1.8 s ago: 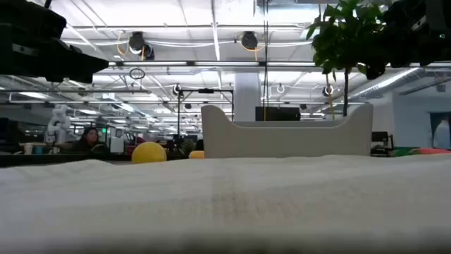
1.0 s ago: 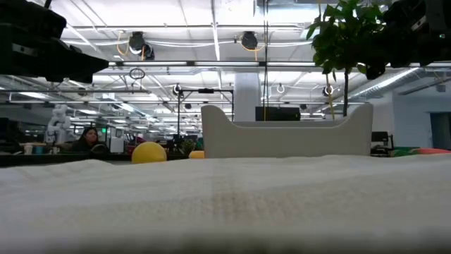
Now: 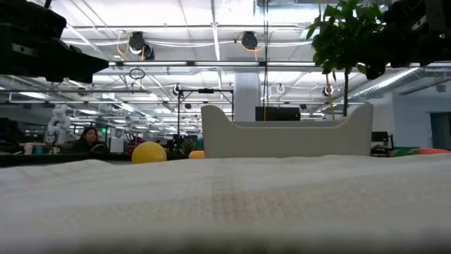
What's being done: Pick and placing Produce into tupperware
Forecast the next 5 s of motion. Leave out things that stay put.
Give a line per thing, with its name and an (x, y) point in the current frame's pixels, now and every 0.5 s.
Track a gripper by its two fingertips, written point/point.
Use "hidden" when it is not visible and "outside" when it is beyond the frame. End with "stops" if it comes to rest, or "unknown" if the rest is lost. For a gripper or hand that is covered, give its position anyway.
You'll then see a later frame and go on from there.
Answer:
robot's left gripper: (108, 65)/(107, 64) (108, 65)/(107, 64) (108, 65)/(107, 64) (108, 65)/(107, 64) (108, 65)/(107, 64) (108, 65)/(107, 64) (108, 65)/(107, 64) (109, 56)/(108, 56) (117, 50)/(116, 49) (130, 46)/(130, 45) (165, 44)/(165, 43)
robot's right gripper: (344, 52)/(344, 52) (344, 52)/(344, 52) (344, 52)/(344, 52) (344, 52)/(344, 52) (344, 52)/(344, 52) (344, 52)/(344, 52) (344, 52)/(344, 52) (344, 52)/(344, 52) (344, 52)/(344, 52) (344, 48)/(344, 48) (343, 42)/(343, 42)

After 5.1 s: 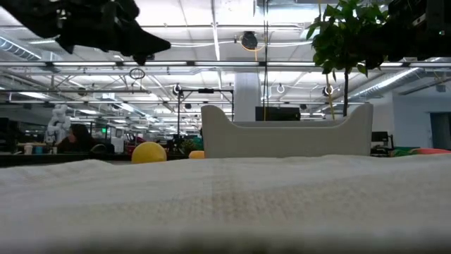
robot's left gripper: (172, 46)/(172, 46) (196, 59)/(195, 59) (203, 82)/(203, 82) (201, 119)/(200, 119) (207, 124)/(205, 124) (211, 122)/(195, 125) (214, 139)/(193, 142) (214, 151)/(192, 155) (214, 159)/(192, 164) (211, 166)/(191, 170) (205, 167)/(193, 170)
robot's right gripper: (343, 42)/(343, 42) (343, 44)/(343, 44) (343, 43)/(343, 43) (343, 47)/(343, 47) (342, 50)/(342, 50) (342, 49)/(342, 49) (341, 50)/(341, 50) (340, 54)/(340, 54) stops

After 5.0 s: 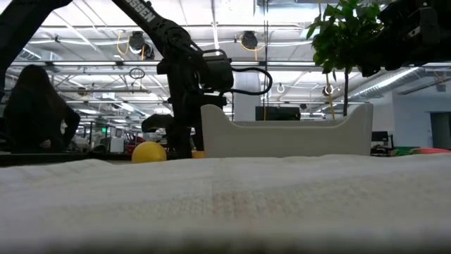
yellow toy corn cob: (204, 156) (207, 149) (216, 126) (227, 94) (231, 77) (235, 59) (249, 59) (262, 70) (271, 84) (274, 104) (274, 119)
robot's left gripper: (205, 167)/(193, 170) (207, 153)/(197, 157) (214, 131)/(206, 135) (231, 101)/(229, 102) (234, 92)/(231, 90) (239, 63)/(234, 58) (257, 56)/(253, 50) (275, 79)/(274, 73) (281, 95)/(280, 89) (278, 121)/(278, 120) (281, 128)/(279, 128)

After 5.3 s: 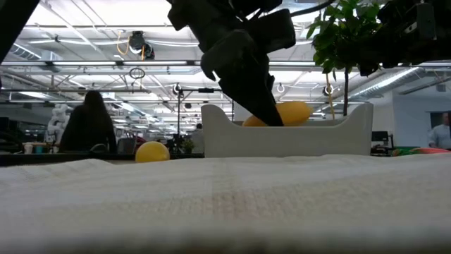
yellow toy corn cob: (277, 119) (271, 124) (269, 130) (277, 134) (275, 134) (270, 134) (263, 129) (264, 129) (263, 135) hidden hidden
robot's left gripper: (283, 126)/(281, 126) (276, 120)/(275, 121) (276, 137)/(274, 141) (282, 142)/(278, 146) (280, 144)/(276, 147) (267, 145)/(264, 145) (263, 139)/(261, 138) (266, 141)/(264, 140) (267, 148)/(264, 148) (266, 155)/(263, 155) (268, 157)/(265, 158)

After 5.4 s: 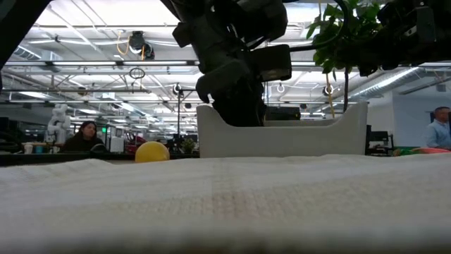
robot's left gripper: (269, 157)/(265, 158) (276, 124)/(271, 123) (266, 89)/(266, 89) (231, 13)/(231, 13) (200, 27)/(200, 27) (158, 57)/(158, 57) (140, 69)/(140, 69) stops
robot's right gripper: (336, 56)/(336, 56) (336, 56)/(336, 56) (336, 56)/(336, 56) (336, 56)/(336, 56) (336, 55)/(336, 55) (336, 56)/(336, 56) (336, 63)/(336, 63) (340, 51)/(340, 51) (350, 59)/(350, 59) (387, 68)/(387, 68) (417, 90)/(417, 90)

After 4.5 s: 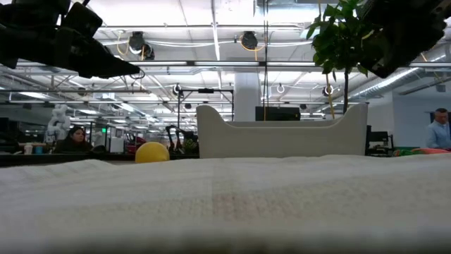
orange toy carrot: (428, 157) (428, 157) (428, 157) (428, 157) (428, 157) (428, 157) (428, 157) (427, 156) (422, 147) (417, 119) (401, 81)
robot's right gripper: (387, 68)/(387, 68) (417, 90)/(417, 90) (424, 99)/(423, 101) (430, 95)/(413, 106) (436, 123)/(414, 133) (443, 143)/(415, 153) (443, 161)/(417, 170) (438, 164)/(420, 172) (425, 151)/(413, 160) (423, 118)/(410, 132) (400, 73)/(385, 91)

